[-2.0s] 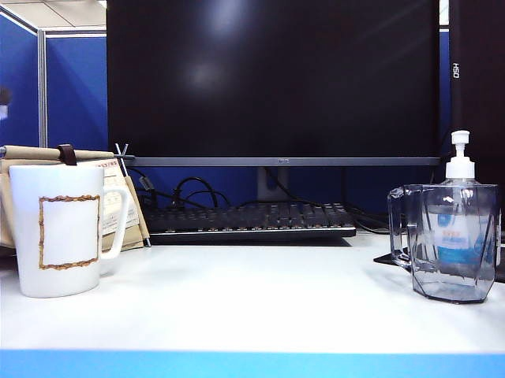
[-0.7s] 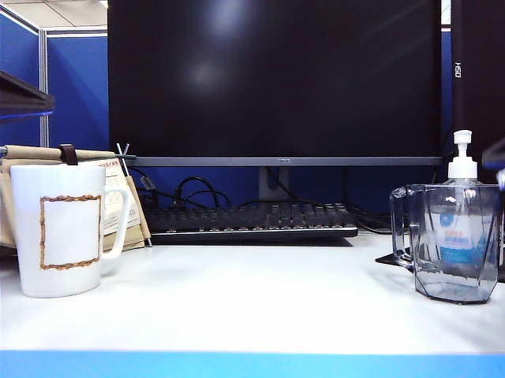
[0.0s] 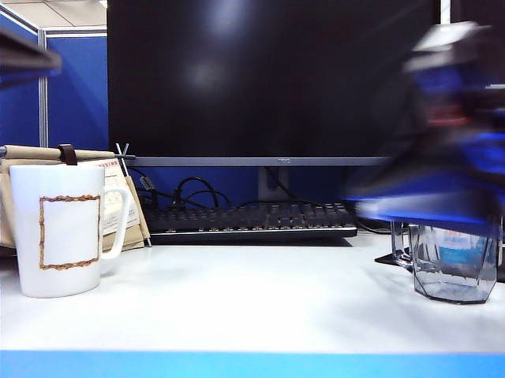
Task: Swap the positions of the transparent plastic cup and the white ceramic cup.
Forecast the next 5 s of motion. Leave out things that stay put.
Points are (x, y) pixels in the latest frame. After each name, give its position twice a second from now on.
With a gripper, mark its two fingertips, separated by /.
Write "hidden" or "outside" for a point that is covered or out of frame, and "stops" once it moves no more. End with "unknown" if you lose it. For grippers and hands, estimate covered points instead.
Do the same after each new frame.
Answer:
transparent plastic cup: (449, 242) (436, 238) (436, 238) (438, 237) (443, 235) stops
robot's left gripper: (57, 72)/(58, 69) (56, 130)/(58, 128) (56, 128)/(57, 126) (55, 129)/(56, 127) (55, 129)/(56, 127) (51, 148)/(53, 146) (50, 156)/(51, 154) (44, 149)/(53, 141) (3, 99)/(32, 92) outside/(19, 58) (97, 140)/(129, 132)
robot's right gripper: (347, 189)/(366, 207) (293, 243)/(312, 253) (342, 267)/(363, 276) (413, 258)/(438, 260) (471, 262)/(498, 259) outside (488, 183)/outside (462, 184)/(503, 178) (444, 151)/(489, 148) (434, 149)/(479, 150) (423, 136)/(467, 139)

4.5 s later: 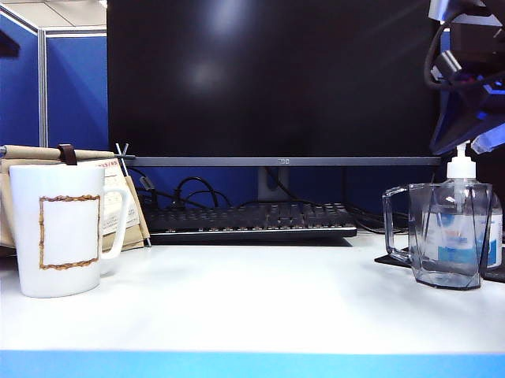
white ceramic cup: (64, 229) (64, 229) (64, 229) (64, 229) (58, 228) (42, 223) (43, 223) (44, 223) (46, 222) (50, 217) (53, 222)
robot's left gripper: outside/(19, 58) (98, 140)/(130, 132) (173, 153)/(195, 139) (150, 179)/(174, 169) (112, 198)/(138, 194) (69, 203)/(96, 200) (106, 216)/(130, 209) (100, 242)/(126, 237) (94, 215)/(121, 210) (98, 205)/(125, 201) (90, 238)/(119, 235)
robot's right gripper: (434, 149)/(479, 149) (423, 136)/(467, 139) (423, 136)/(466, 139) (422, 135)/(466, 138) stops

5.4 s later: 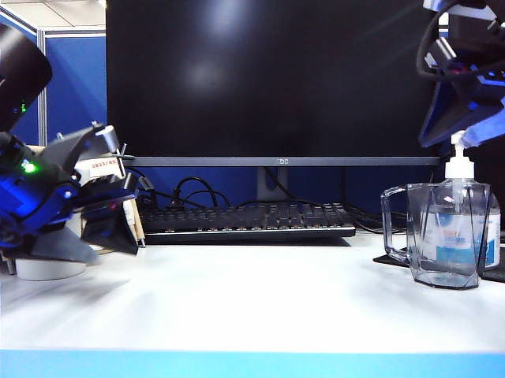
white ceramic cup: (55, 222) (55, 222) (55, 222) (55, 222) (55, 222) (55, 222) (55, 222) (55, 222) (55, 222) (60, 209) (55, 182)
desk calendar: (69, 205) (69, 205) (69, 205) (69, 205) (69, 205) (69, 205) (69, 205) (69, 205) (69, 205) (61, 204) (52, 203)
robot's left gripper: (99, 264)/(140, 257) (95, 232)/(135, 223) (49, 99)/(89, 90) (6, 15)/(39, 39) (31, 84)/(44, 120) (32, 44)/(43, 81) (49, 86)/(54, 121) (50, 117)/(50, 153) (61, 160)/(56, 197) (54, 189)/(54, 199) (50, 198)/(50, 201)
robot's right gripper: (422, 142)/(466, 144) (423, 142)/(466, 145) (423, 143)/(466, 145) (394, 34)/(432, 56) outside outside outside outside stops

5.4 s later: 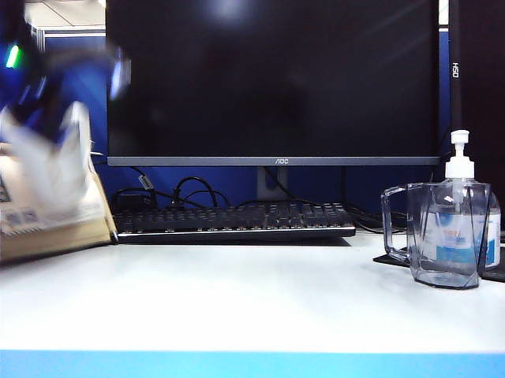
white ceramic cup: (50, 161) (89, 147) (130, 157) (153, 162) (154, 160) (164, 159) (164, 160) (163, 162) (162, 164) (173, 166) (181, 171)
robot's left gripper: (60, 136)/(63, 138) (86, 133)/(89, 135) (145, 139)/(147, 140) (162, 136)/(166, 137) (163, 135)/(167, 136) (173, 130)/(177, 131) (175, 130)/(179, 131) (174, 133)/(177, 133) (174, 133)/(177, 133) (181, 133)/(185, 133) (189, 137)/(193, 136)
robot's right gripper: outside outside (409, 18)/(448, 59) (397, 27)/(456, 96) (404, 69)/(470, 111) (409, 119)/(480, 153) (400, 139)/(468, 172) (397, 139)/(460, 168) (387, 146)/(448, 171) (383, 173)/(442, 195) (393, 200)/(420, 209)

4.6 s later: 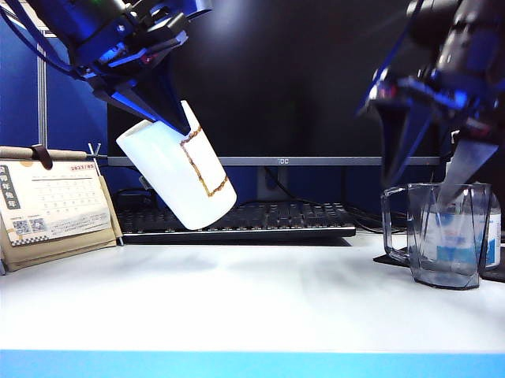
white ceramic cup: (178, 166) (182, 173) (215, 175) (275, 184) (313, 173) (318, 180) (326, 189) (340, 185) (352, 197) (362, 216) (366, 220)
transparent plastic cup: (443, 235) (434, 231) (429, 228) (403, 176) (404, 143) (407, 129) (408, 124) (410, 120) (411, 116) (410, 112) (410, 110)
robot's left gripper: (184, 133)/(188, 133) (194, 136)/(197, 136) (220, 135)/(223, 133) (282, 169)/(285, 167) (305, 134)/(309, 133) (319, 152)/(323, 151) (336, 127)/(340, 126) (351, 133)/(355, 132) (363, 153)/(366, 152) (379, 172)/(383, 172) (391, 161)/(394, 161)
robot's right gripper: (383, 185)/(441, 205) (397, 205)/(415, 211) (397, 206)/(399, 207) (378, 152)/(380, 153) (388, 124)/(390, 125) (386, 102)/(389, 103) (385, 100)/(388, 101) (392, 94)/(394, 95) (393, 91)/(395, 92) (392, 87)/(394, 88) (392, 87)/(394, 88)

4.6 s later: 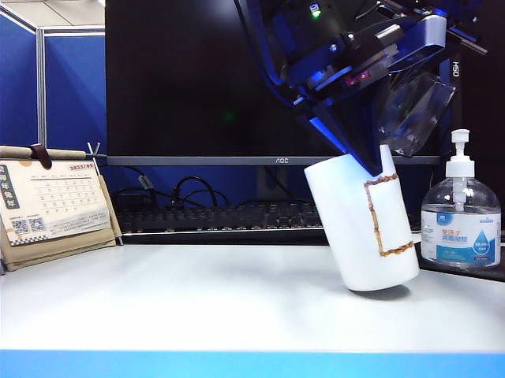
white ceramic cup: (364, 218) (366, 221) (368, 223) (385, 230) stops
transparent plastic cup: (410, 111) (410, 109) (410, 108) (410, 106) (405, 104) (362, 87) (289, 84) (242, 72) (185, 134) (163, 191) (184, 206)
robot's left gripper: (378, 171)/(382, 171) (392, 157)/(395, 157) (387, 178)/(392, 178) (384, 176)/(401, 177) (346, 145)/(372, 143) (230, 15)/outside outside outside outside outside outside
robot's right gripper: (392, 87)/(394, 88) (392, 87)/(394, 88) (393, 82)/(395, 83) (393, 79)/(395, 80) (388, 76)/(390, 77) (353, 57)/(355, 59) (271, 47)/(273, 49) (230, 29)/(232, 31) (141, 109)/(144, 111) (131, 144)/(134, 146) (160, 164)/(163, 166)

